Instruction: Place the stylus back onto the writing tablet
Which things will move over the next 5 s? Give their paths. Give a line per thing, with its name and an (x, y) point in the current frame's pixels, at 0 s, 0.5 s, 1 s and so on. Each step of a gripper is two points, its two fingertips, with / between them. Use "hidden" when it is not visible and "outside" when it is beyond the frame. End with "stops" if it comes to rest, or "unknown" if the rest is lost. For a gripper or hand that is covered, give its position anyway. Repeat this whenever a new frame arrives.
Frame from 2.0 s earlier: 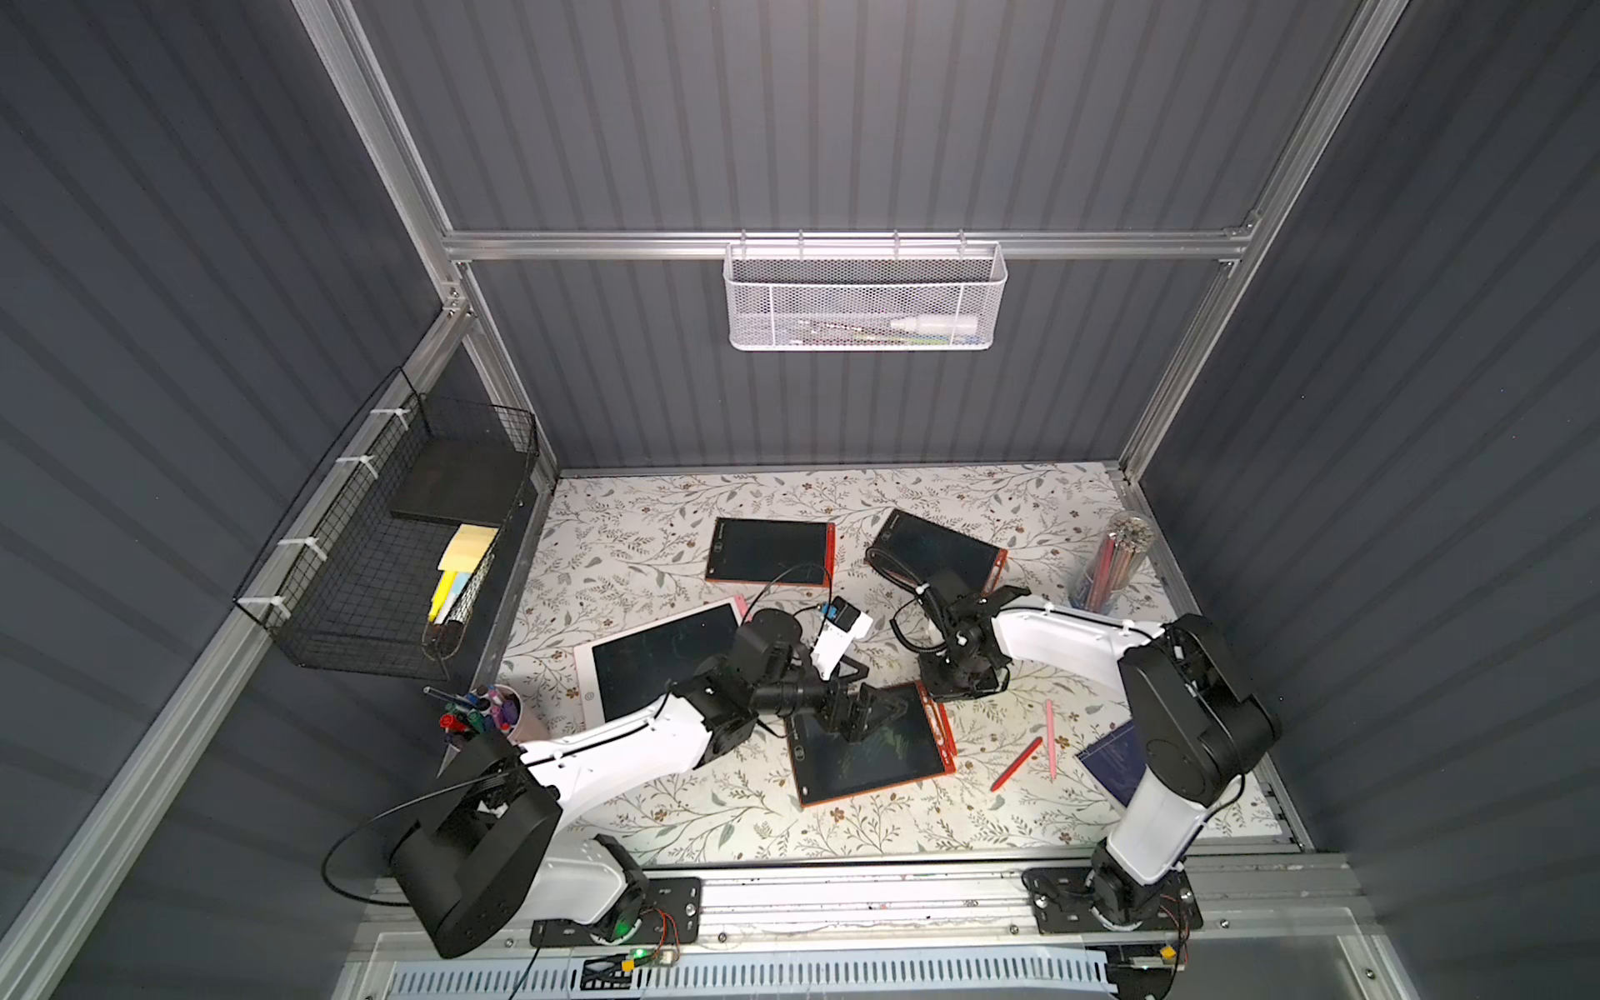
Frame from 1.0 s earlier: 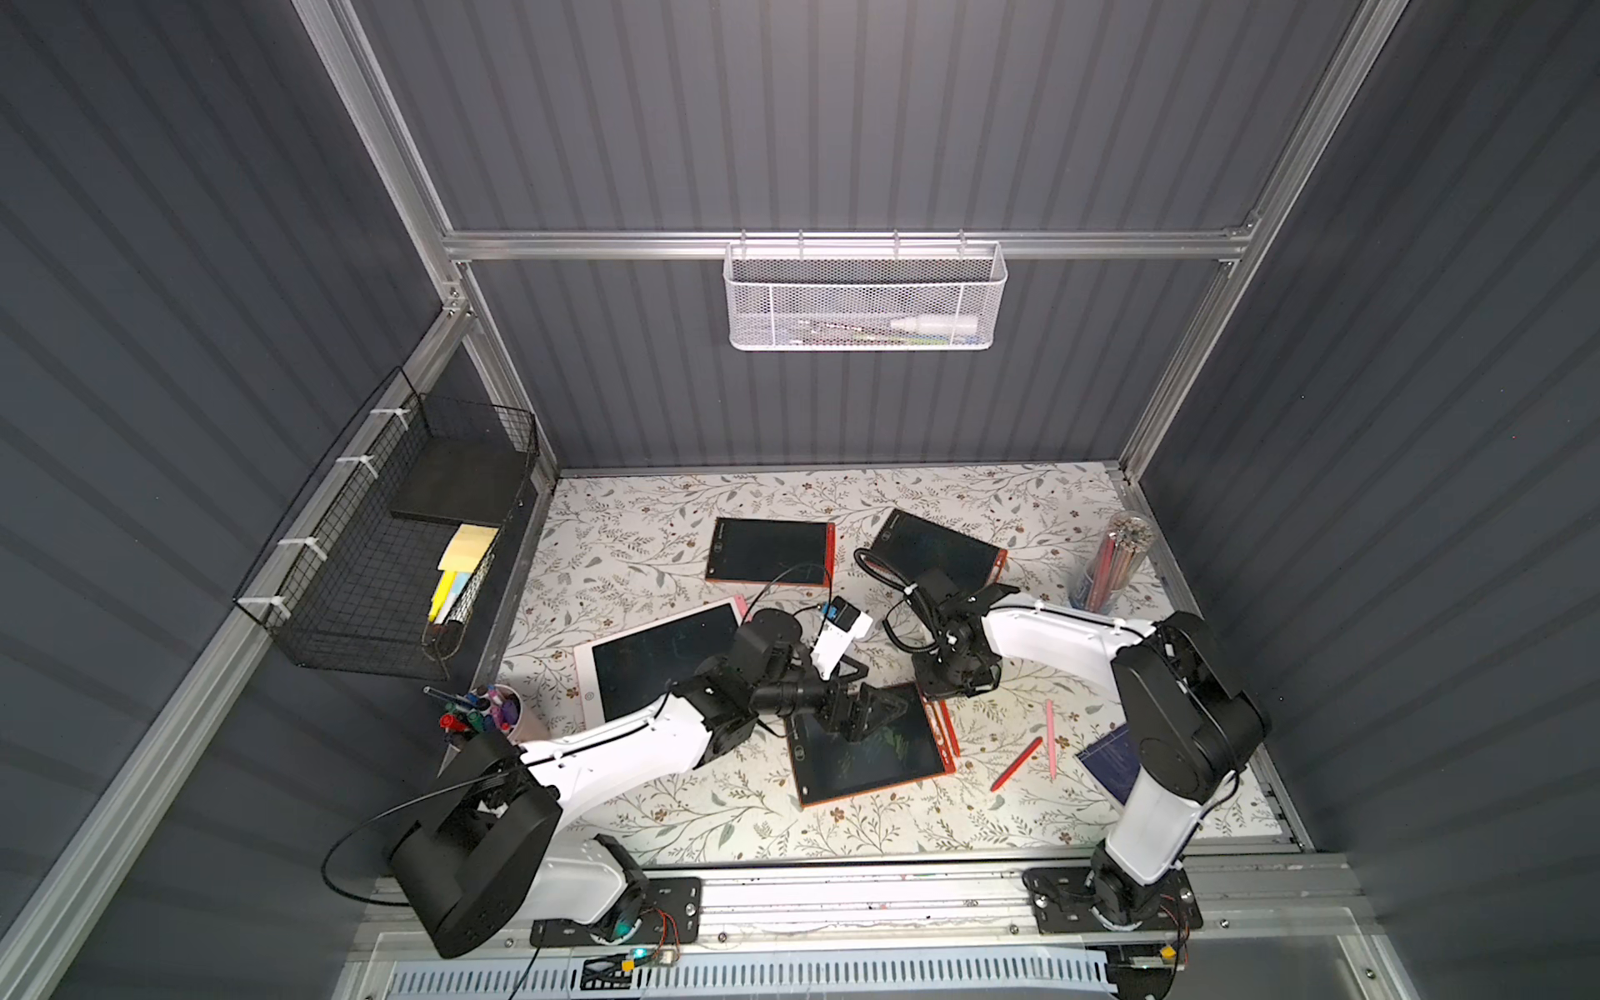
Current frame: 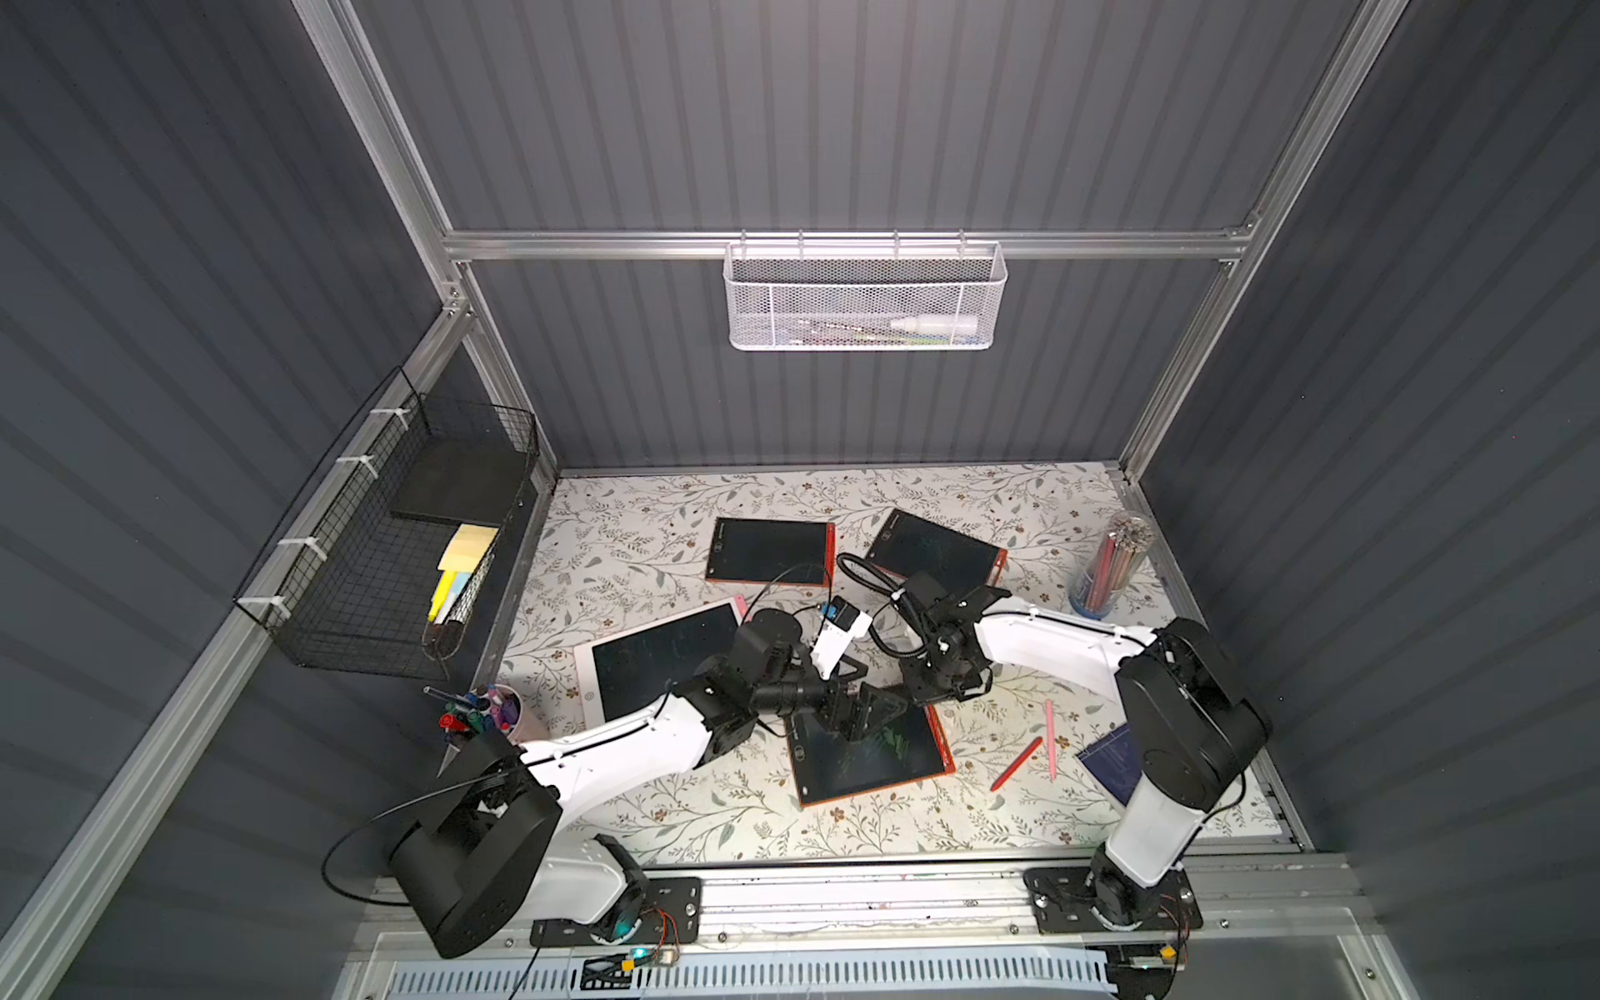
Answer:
robot's left gripper: (869, 670)/(904, 705) (869, 670)/(904, 705) (868, 669)/(904, 704) (869, 667)/(904, 702) (869, 667)/(904, 702) (868, 667)/(904, 702) (869, 666)/(904, 702) (868, 641)/(904, 682) (851, 633)/(894, 663) (835, 693)/(889, 704) (846, 789)/(908, 805)
robot's right gripper: (919, 697)/(927, 695) (921, 697)/(929, 695) (931, 698)/(932, 698) (931, 709)/(932, 709) (932, 715)/(932, 714) (931, 714)/(931, 714) (927, 712)/(927, 712) (937, 684)/(938, 684) (938, 696)/(952, 696) (926, 712)/(956, 714) (924, 715)/(962, 720)

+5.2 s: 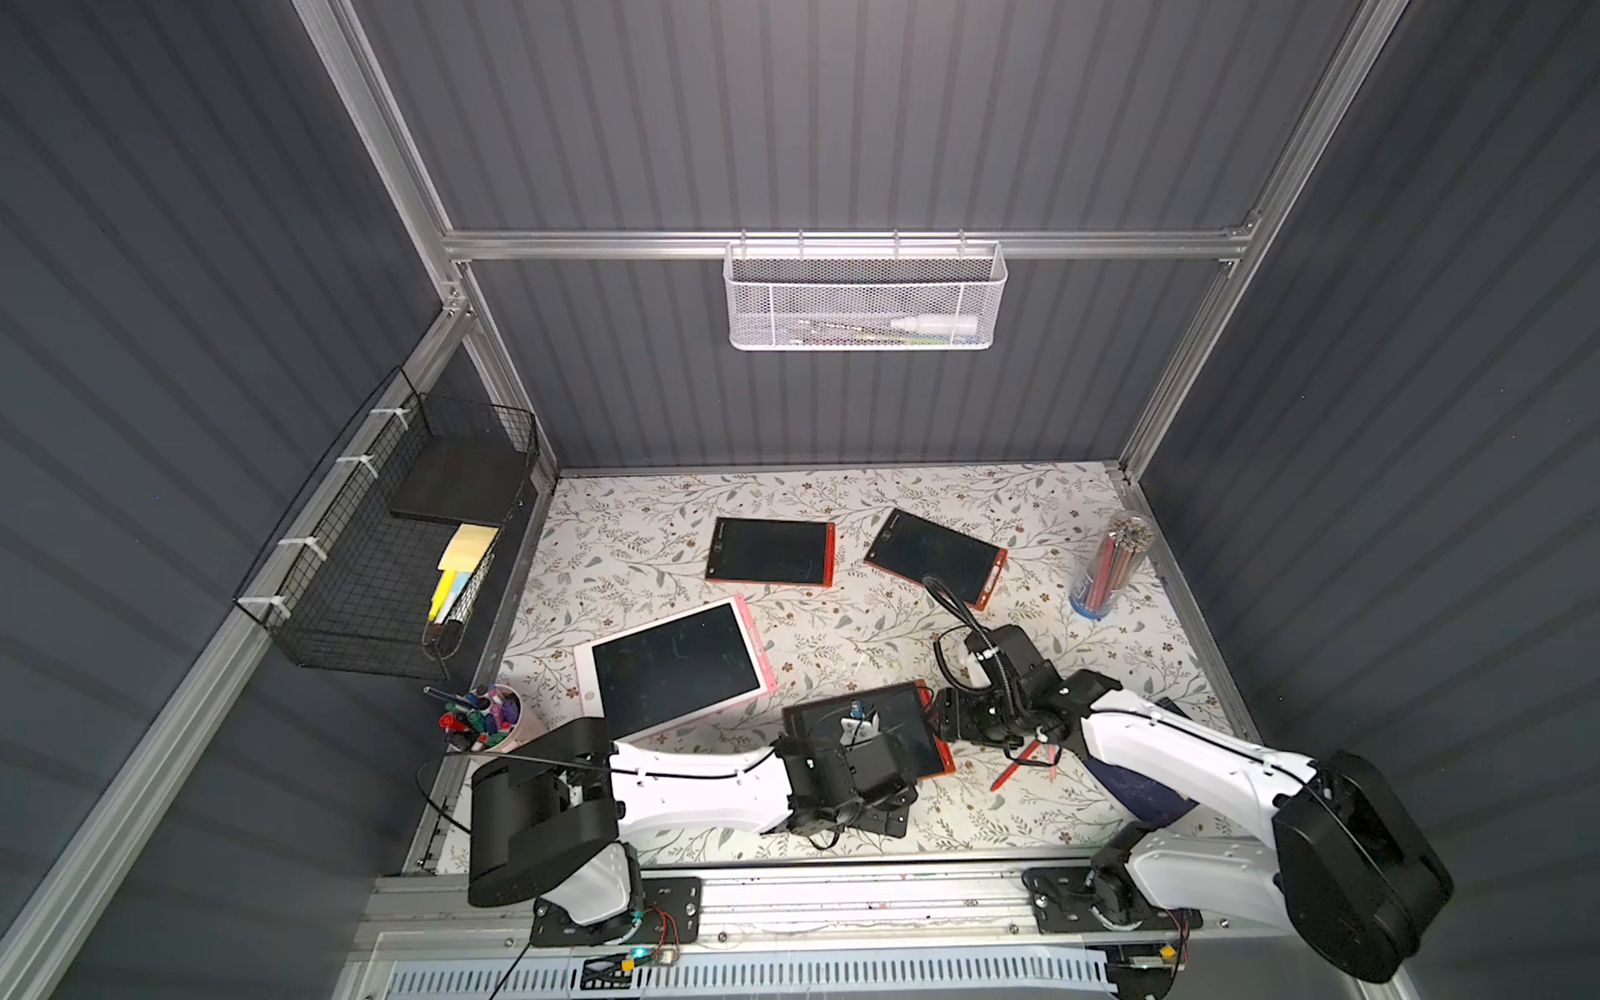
red stylus: (937, 727) (937, 727) (936, 727) (934, 726) (933, 725) (932, 722) (932, 720) (929, 705) (918, 677) (898, 651) (873, 627)
red-edged writing tablet: (870, 743) (870, 743) (869, 740) (867, 738) (865, 735) (865, 732) (864, 729) (859, 706) (848, 669) (829, 640) (806, 617)
robot's left gripper: (838, 787)/(901, 801) (846, 807)/(905, 824) (849, 808)/(912, 825) (842, 754)/(903, 763) (845, 733)/(905, 746) (874, 796)/(932, 827) (868, 800)/(926, 829) (853, 751)/(912, 767) (841, 709)/(899, 722) (809, 673)/(866, 679) (776, 646)/(830, 647)
robot's right gripper: (927, 721)/(964, 726) (929, 726)/(965, 732) (922, 732)/(955, 740) (916, 716)/(940, 724) (911, 704)/(937, 712) (914, 718)/(946, 727) (914, 719)/(946, 728) (913, 709)/(944, 720) (896, 678)/(927, 689) (870, 643)/(899, 655) (845, 620)/(872, 630)

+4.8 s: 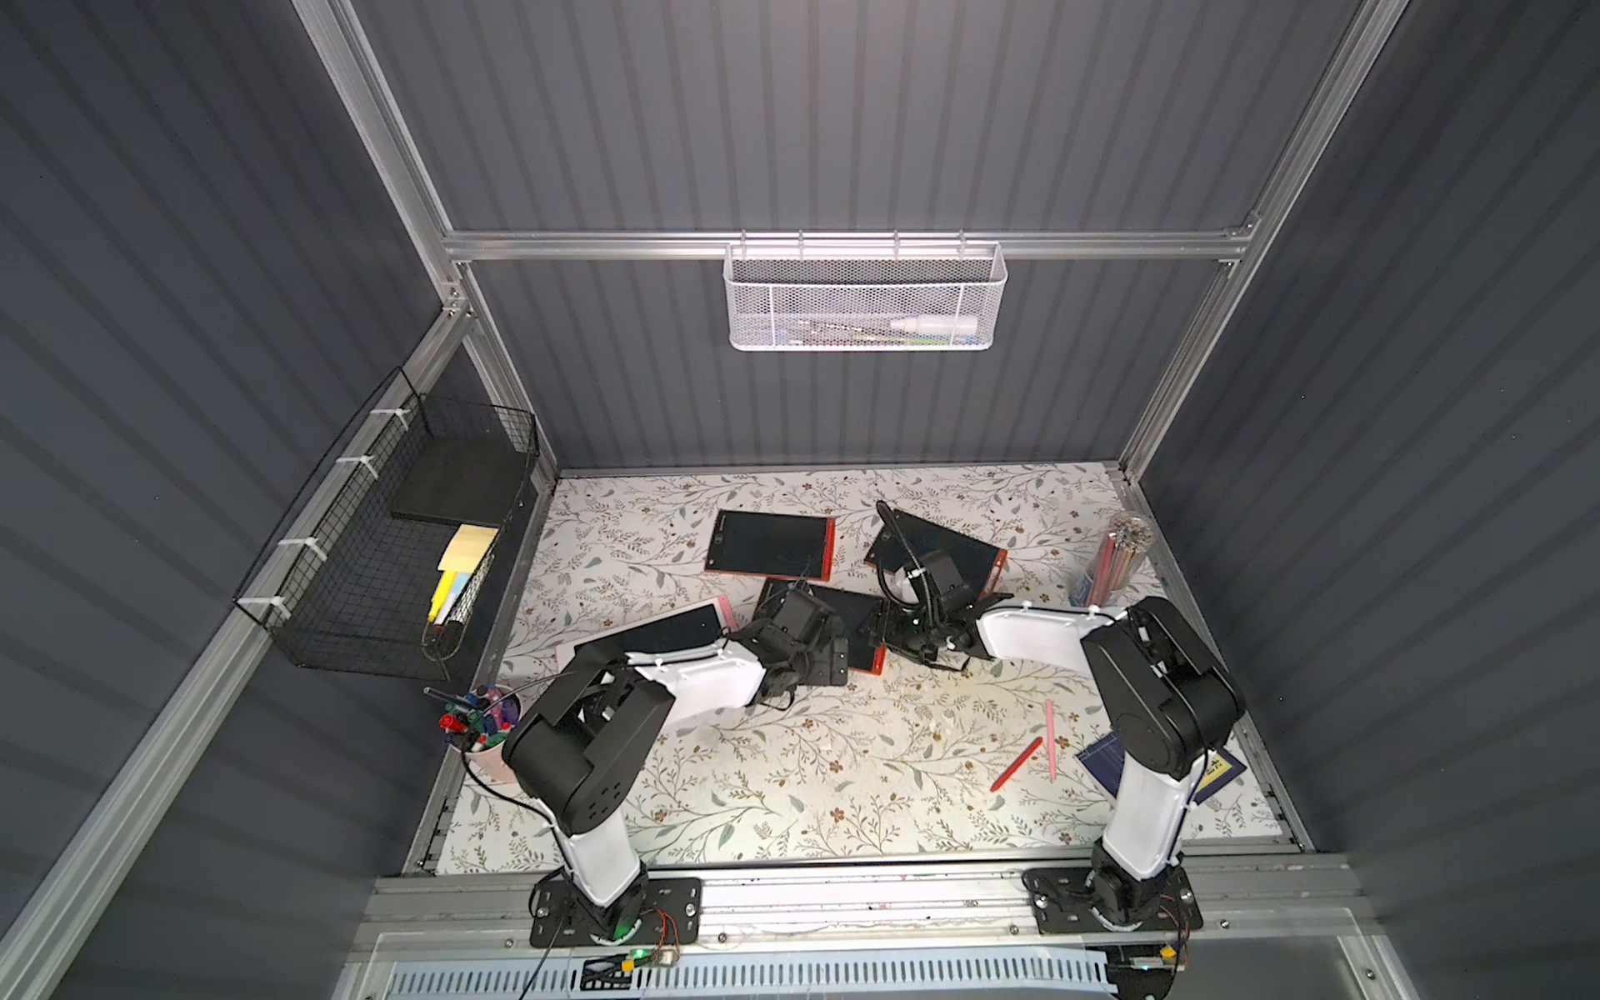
red stylus: (885, 637) (859, 616) (840, 598) (826, 586) stops
red-edged writing tablet: (817, 625) (794, 607) (776, 590) (766, 578) stops
red-edged writing tablet: (770, 545) (770, 533) (770, 523) (770, 513) stops
pink and white writing tablet: (655, 667) (637, 666) (627, 662) (625, 662) (625, 660) (625, 660) (625, 660) (625, 661) (627, 665) (632, 679) (644, 699)
robot's left gripper: (785, 654)/(840, 656) (772, 642)/(826, 643) (766, 627)/(819, 626) (768, 612)/(820, 610) (760, 599)/(812, 595) (665, 559)/(719, 544) (612, 557)/(661, 538) (610, 570)/(660, 554) (628, 581)/(678, 568) (637, 597)/(680, 586) (663, 609)/(705, 600)
robot's right gripper: (857, 633)/(886, 644) (832, 608)/(859, 619) (813, 590)/(839, 602) (801, 580)/(827, 592) (818, 575)/(845, 587) (851, 588)/(879, 597) (864, 616)/(892, 624) (868, 626)/(896, 634) stops

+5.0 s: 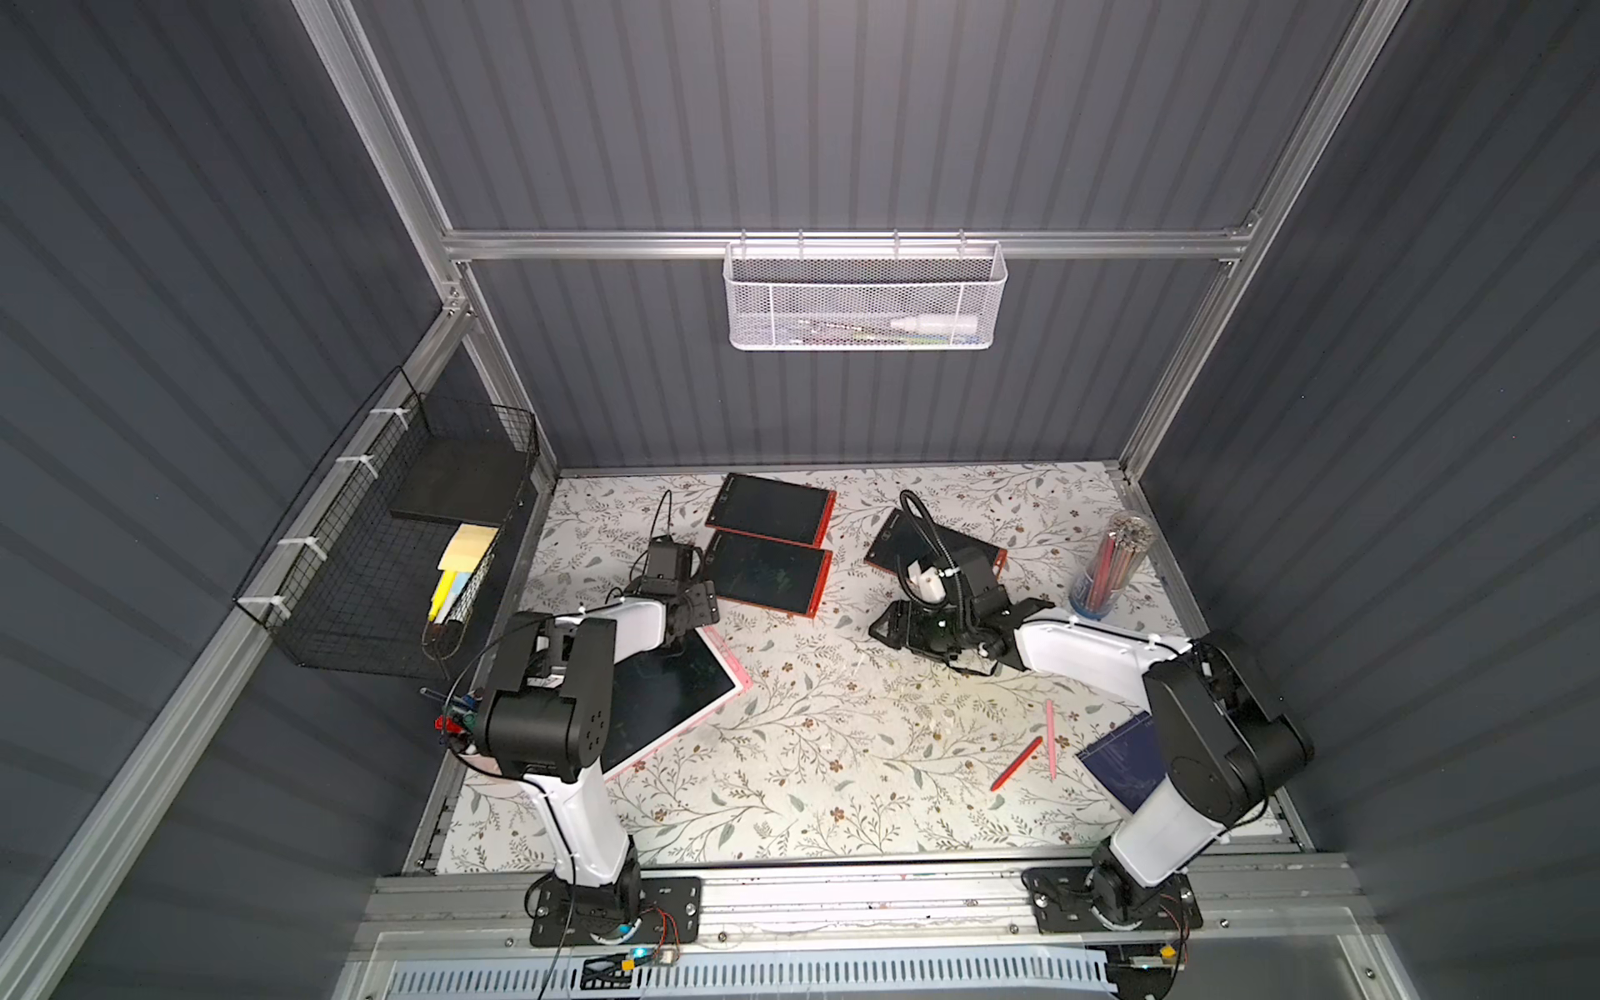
pink and white writing tablet: (645, 700) (652, 715) (655, 717) (655, 717) (655, 717) (655, 717) (655, 717) (726, 694) (797, 670) stops
robot's left gripper: (665, 609)/(707, 601) (724, 623)/(767, 618) (723, 570)/(774, 561) (712, 631)/(766, 614) (737, 647)/(790, 630) (732, 674)/(786, 658) (738, 673)/(791, 658) (797, 671)/(849, 662) (883, 658)/(931, 652) (887, 642)/(938, 643) (908, 562)/(955, 598)
robot's right gripper: (871, 631)/(898, 640) (872, 633)/(900, 641) (851, 656)/(878, 659) (851, 664)/(890, 661) (856, 677)/(889, 666) (861, 679)/(896, 668) (862, 676)/(899, 665) (919, 654)/(966, 653) (980, 661)/(1030, 672) (1029, 676)/(1062, 689) (1048, 702)/(1066, 711)

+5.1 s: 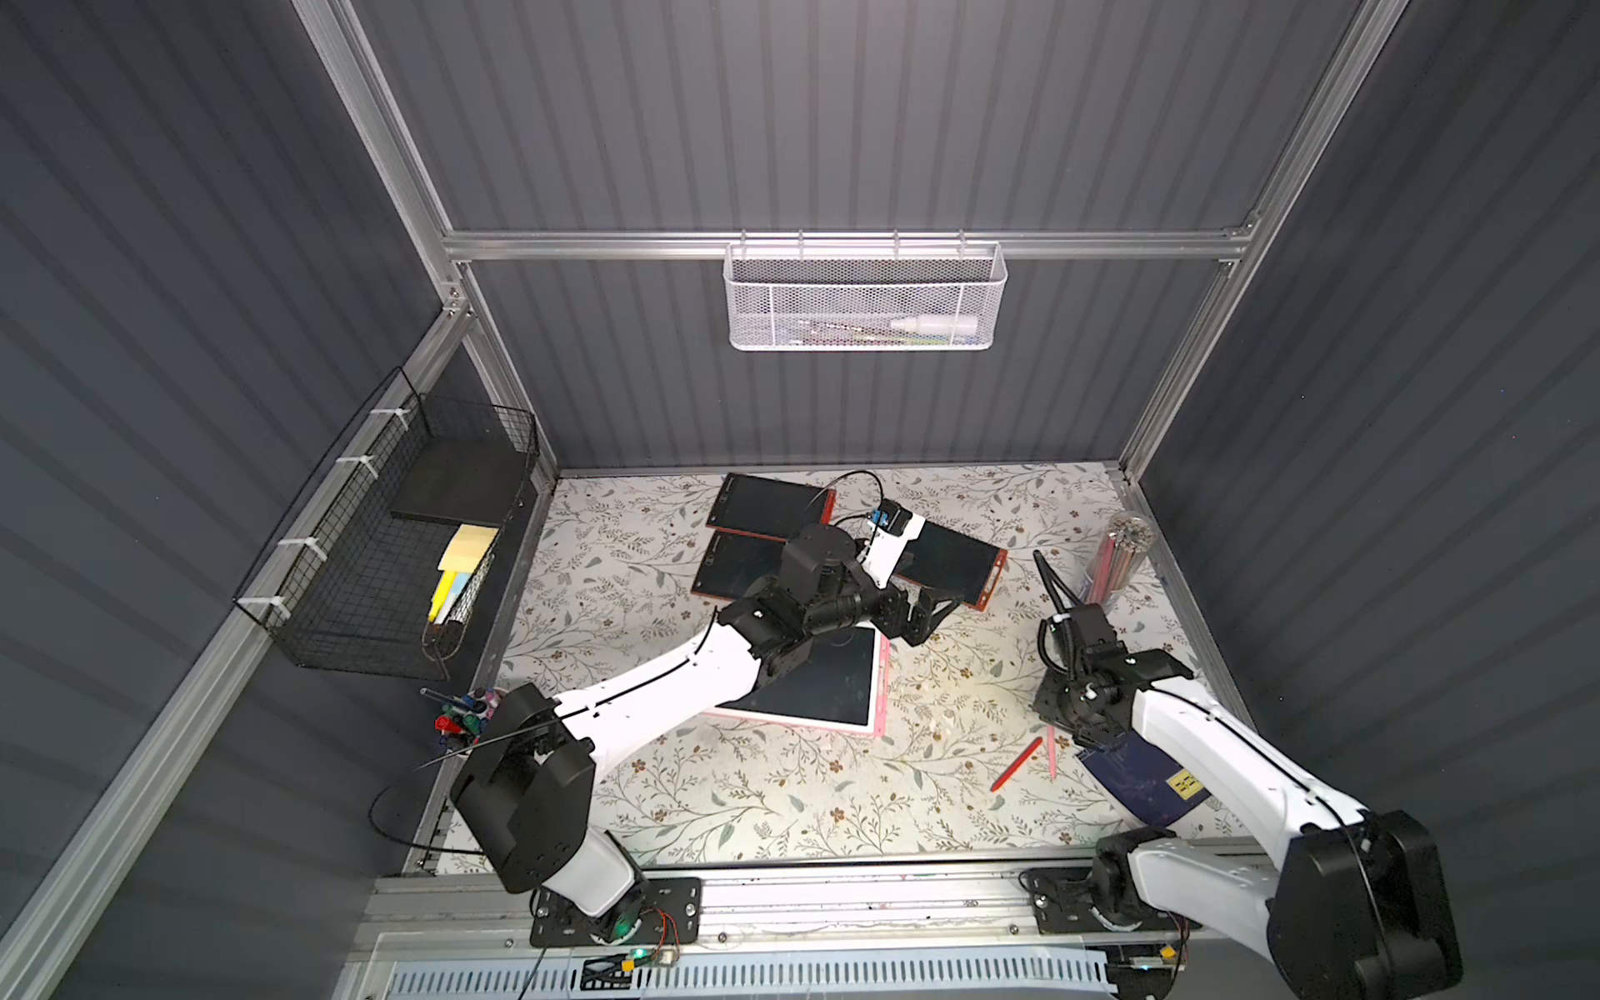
pink stylus: (1050, 737) (1050, 737) (1049, 736) (1041, 726) (1034, 719) (1032, 717) (1032, 718) (1030, 720) (1042, 722) (1090, 732) (1090, 732)
robot's right gripper: (1051, 709)/(1068, 718) (1047, 728)/(1060, 734) (1047, 719)/(1054, 722) (1042, 707)/(1047, 710) (1028, 690)/(1033, 693) (1022, 694)/(1033, 698) (1029, 698)/(1036, 700) (1030, 697)/(1036, 699) (1034, 697)/(1035, 697) (1033, 704)/(1038, 705) (1055, 696)/(1064, 700)

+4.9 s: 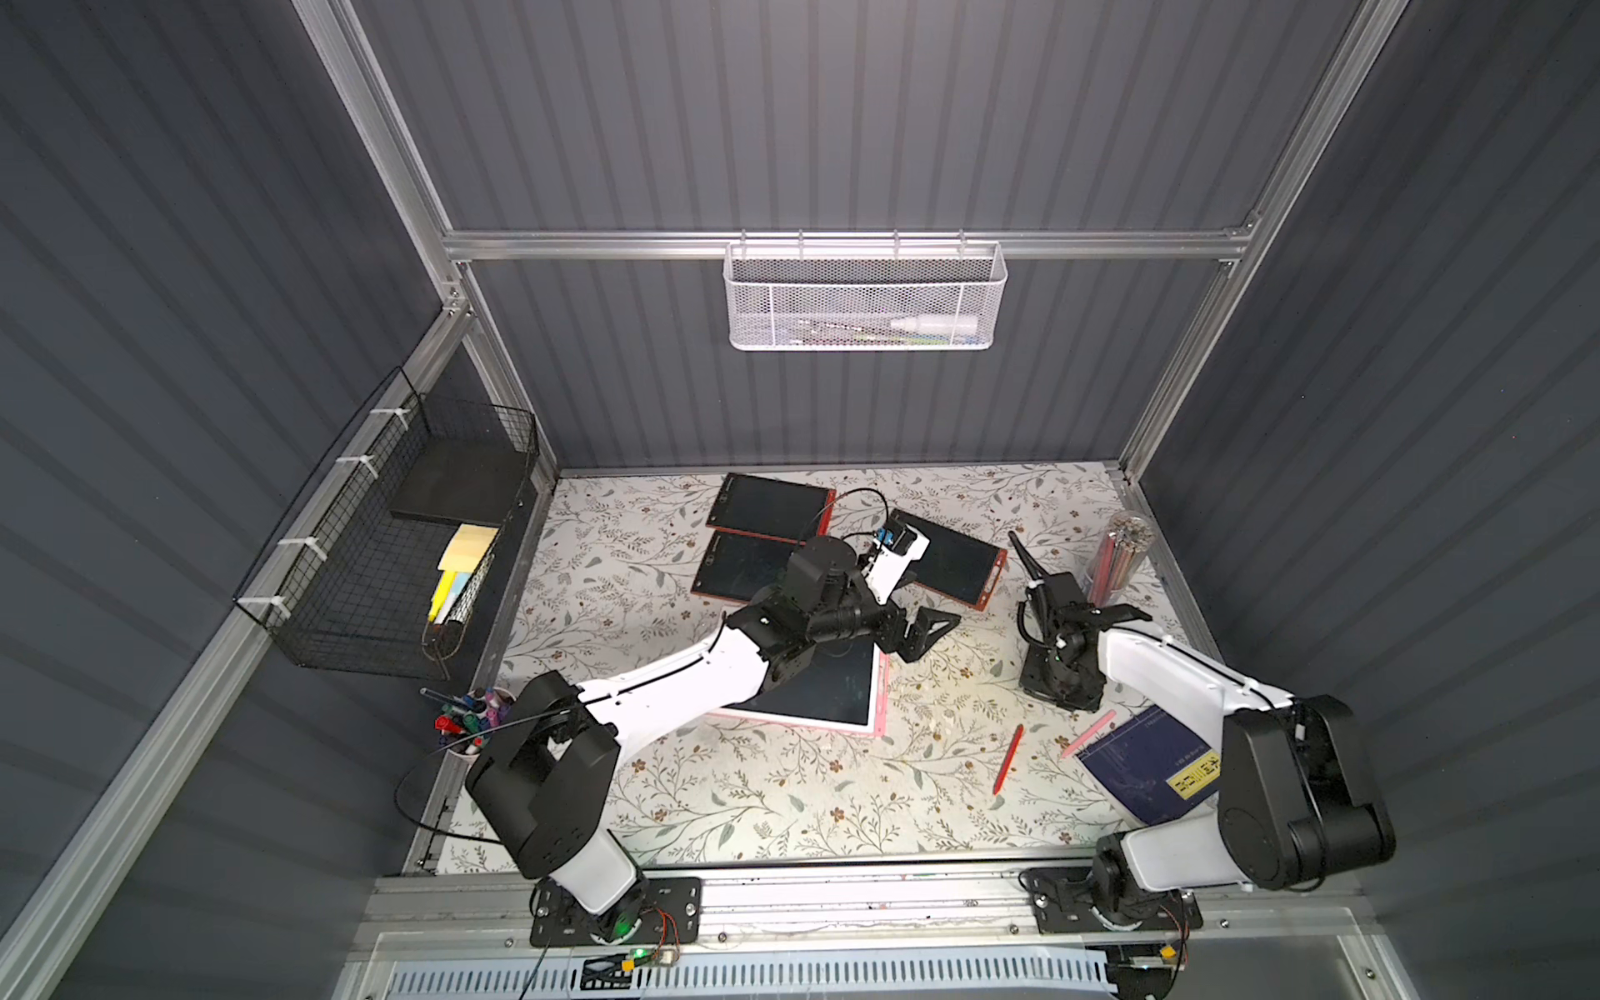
pink stylus: (1090, 732) (1092, 732) (1092, 732) (1080, 725) (1064, 714) (1048, 704) (1045, 702) stops
robot's right gripper: (1045, 693)/(1053, 696) (1082, 710)/(1092, 716) (1094, 728)/(1105, 735) (1088, 724)/(1098, 732) (1079, 714)/(1086, 719) (1048, 687)/(1054, 691) stops

